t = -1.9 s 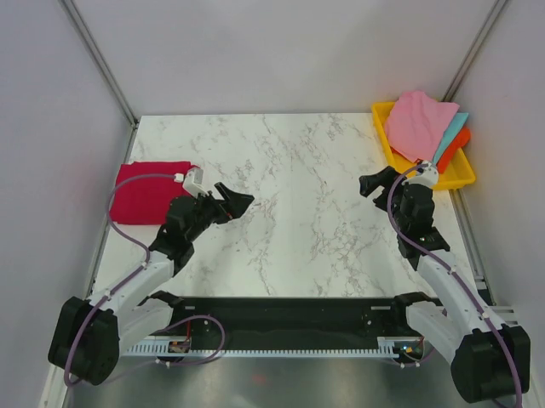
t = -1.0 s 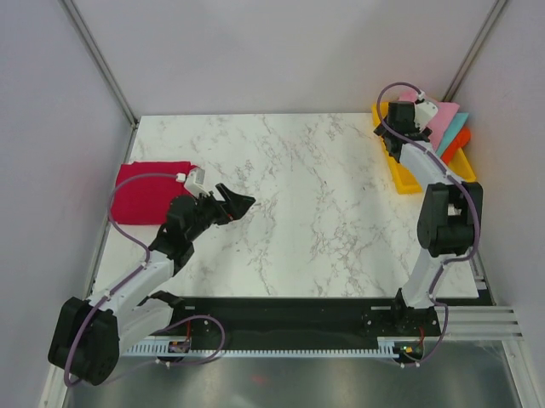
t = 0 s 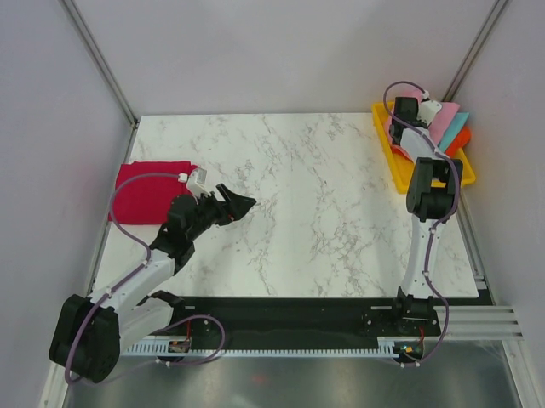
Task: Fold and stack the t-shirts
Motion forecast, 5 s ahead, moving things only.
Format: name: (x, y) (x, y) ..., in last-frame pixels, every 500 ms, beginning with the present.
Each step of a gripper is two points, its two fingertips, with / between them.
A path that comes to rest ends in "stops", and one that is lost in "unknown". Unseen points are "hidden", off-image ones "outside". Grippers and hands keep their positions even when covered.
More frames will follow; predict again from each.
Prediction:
pink t-shirt: (418, 125) (413, 117) (315, 105) (281, 169) (278, 175) (278, 175) (278, 175) (281, 179) (284, 182) (288, 182) (285, 194)
robot's left gripper: (239, 204)/(254, 200) (240, 205)/(255, 201) (239, 204)/(254, 200) (237, 204)/(253, 199) (236, 205)/(252, 199) (234, 208)/(249, 201) (239, 209)/(253, 202) (253, 207)/(266, 203) (270, 211)/(285, 208) (279, 210)/(279, 210) (235, 199)/(235, 199)
robot's right gripper: (413, 140)/(413, 140) (425, 92)/(425, 92) (353, 63)/(354, 63) (332, 164)/(355, 172) (282, 181)/(297, 180) (276, 184)/(291, 181) (280, 196)/(287, 194) (286, 190)/(286, 190) (292, 187)/(292, 187) (301, 180)/(301, 180) (353, 177)/(370, 193)

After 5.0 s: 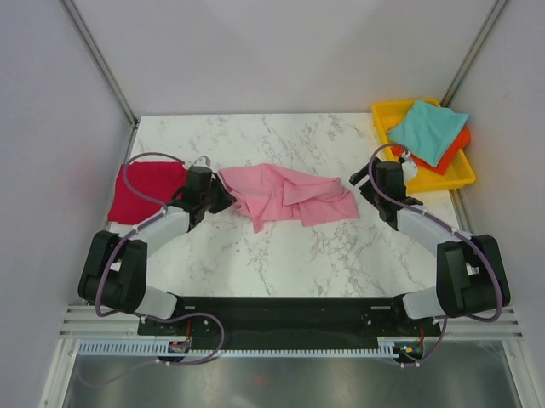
pink t-shirt: (284, 196) (284, 196) (281, 198) (280, 198) (280, 198) (280, 198) (277, 199) (276, 200) (277, 196) (274, 188) (261, 182)
robot's left gripper: (234, 199)/(234, 199) (233, 200)/(233, 200) (218, 206)/(235, 199) (254, 210)/(274, 210) (262, 217)/(265, 217) (251, 203)/(251, 203) (247, 203)/(247, 203) (236, 191)/(236, 191) (230, 160)/(230, 160) (217, 146)/(217, 146) (203, 111)/(203, 111)
robot's right gripper: (352, 177)/(369, 193) (302, 171)/(320, 175) (279, 189)/(297, 188) (279, 201)/(298, 199) (297, 198)/(299, 198) (303, 190)/(305, 190) (272, 201)/(285, 197) (292, 199)/(300, 197) (331, 176)/(331, 176) (368, 167)/(368, 167) (387, 170)/(406, 187)

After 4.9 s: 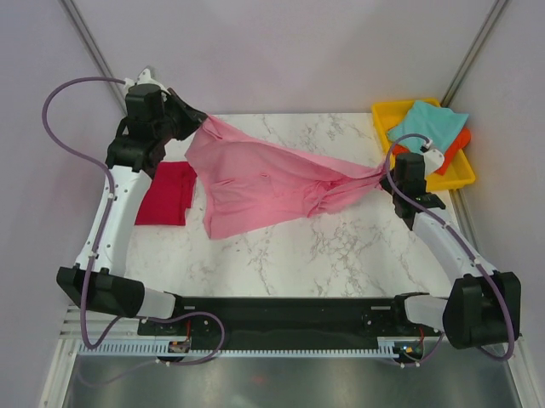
pink t-shirt: (265, 180) (252, 186) (246, 189) (246, 189) (261, 177) (274, 193) (277, 215) (277, 182) stops
robot's left gripper: (204, 115)/(204, 115) (209, 117)/(209, 117) (202, 120)/(202, 120) (202, 120)/(202, 120) (191, 117)/(191, 117) (131, 114)/(131, 114) (181, 97)/(181, 97) (214, 109)/(229, 93) (187, 116)/(207, 99) (193, 199)/(208, 179) (201, 224)/(218, 208)
robot's right gripper: (387, 175)/(391, 178) (371, 169)/(386, 181) (343, 180)/(354, 187) (347, 184)/(348, 185) (371, 159)/(371, 159) (435, 154)/(435, 154) (406, 167)/(406, 167) (367, 132)/(386, 150) (375, 150)/(390, 164) (377, 185)/(389, 196) (378, 197)/(388, 207)

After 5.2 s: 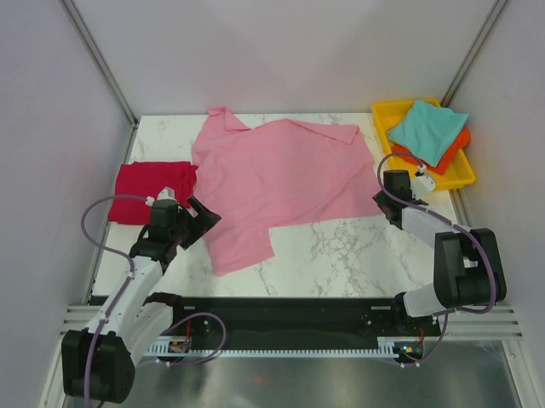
pink t-shirt: (277, 180) (277, 180) (277, 180) (277, 180) (277, 180) (277, 180) (277, 180) (277, 180) (283, 175) (281, 169) (284, 180)
robot's left gripper: (201, 232)/(218, 217) (208, 239)/(225, 228) (215, 247)/(229, 240) (212, 260)/(227, 254) (215, 266)/(229, 261) (216, 269)/(230, 265) (215, 271)/(235, 266) (228, 266)/(228, 266) (230, 225)/(230, 225) (220, 188)/(220, 188) (215, 216)/(215, 216)
robot's right gripper: (381, 198)/(391, 208) (384, 207)/(384, 207) (385, 203)/(385, 203) (385, 202)/(385, 202) (384, 204)/(384, 204) (384, 204)/(384, 204) (383, 203)/(383, 203) (383, 202)/(383, 202) (390, 193)/(390, 193) (397, 191)/(397, 191) (386, 197)/(386, 197)

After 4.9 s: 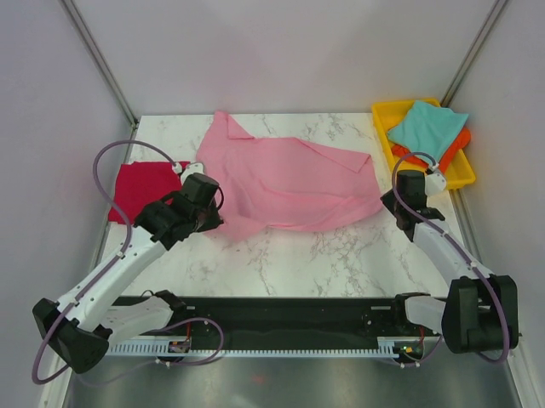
pink t-shirt: (284, 181) (282, 176) (273, 162) (272, 201) (291, 220) (265, 106) (277, 109) (289, 159) (294, 177) (295, 176) (292, 172)
robot's left gripper: (216, 217)/(216, 217) (213, 188)/(213, 188) (205, 157)/(205, 157) (66, 171)/(66, 171) (203, 71)/(203, 71) (192, 10)/(192, 10) (221, 76)/(221, 76) (223, 150)/(223, 150) (223, 211)/(223, 211) (226, 193)/(226, 193) (223, 171)/(229, 167)
robot's right gripper: (388, 197)/(388, 197) (382, 179)/(382, 179) (397, 150)/(397, 150) (531, 164)/(531, 164) (416, 114)/(416, 114) (404, 57)/(404, 57) (390, 109)/(390, 109) (393, 177)/(393, 177) (403, 209)/(403, 209) (397, 206)/(397, 206) (385, 170)/(387, 173)

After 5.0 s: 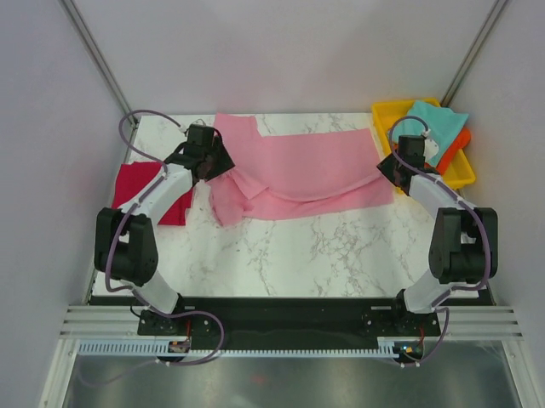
robot's left gripper: (219, 172)/(233, 164) (217, 184)/(236, 172) (215, 208)/(236, 195) (213, 214)/(232, 200) (214, 222)/(228, 212) (222, 226)/(229, 221) (225, 212)/(225, 212) (190, 215)/(206, 205) (203, 226)/(222, 215) (213, 236)/(228, 222) (206, 231)/(216, 219)
robot's right gripper: (382, 166)/(389, 174) (380, 173)/(392, 186) (375, 193)/(387, 207) (386, 201)/(386, 201) (390, 198)/(390, 198) (389, 199)/(389, 199) (388, 201)/(388, 201) (394, 201)/(394, 201) (394, 205)/(394, 205) stops

